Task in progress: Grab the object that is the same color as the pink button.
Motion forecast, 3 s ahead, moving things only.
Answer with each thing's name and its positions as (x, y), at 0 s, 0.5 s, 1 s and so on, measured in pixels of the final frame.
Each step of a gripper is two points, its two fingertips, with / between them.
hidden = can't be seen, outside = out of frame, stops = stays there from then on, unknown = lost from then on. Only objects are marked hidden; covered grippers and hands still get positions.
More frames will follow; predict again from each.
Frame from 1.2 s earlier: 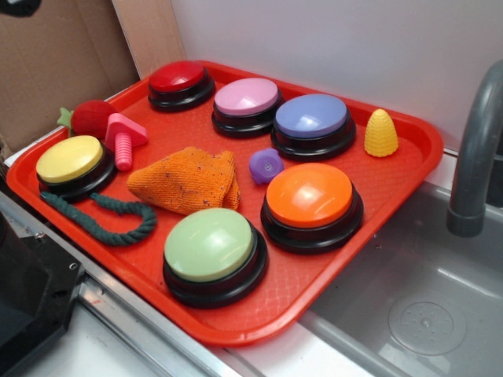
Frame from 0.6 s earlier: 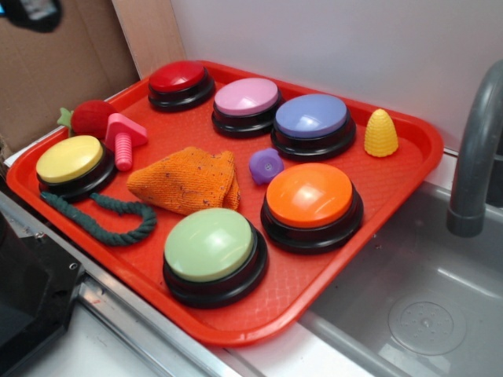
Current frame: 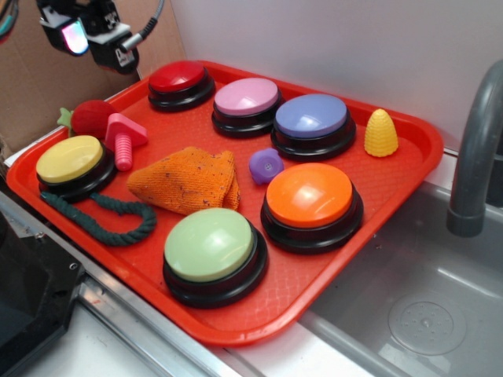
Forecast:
pink plastic toy bolt: (124, 139) (124, 139) (123, 139) (121, 139) (117, 138) (115, 117) (119, 68)
robot's right gripper: (85, 56)/(125, 70) (100, 91)/(130, 110) (113, 121)/(145, 142) (118, 131)/(150, 151) (128, 134)/(147, 145) (129, 135)/(145, 143) (140, 76)/(160, 78)

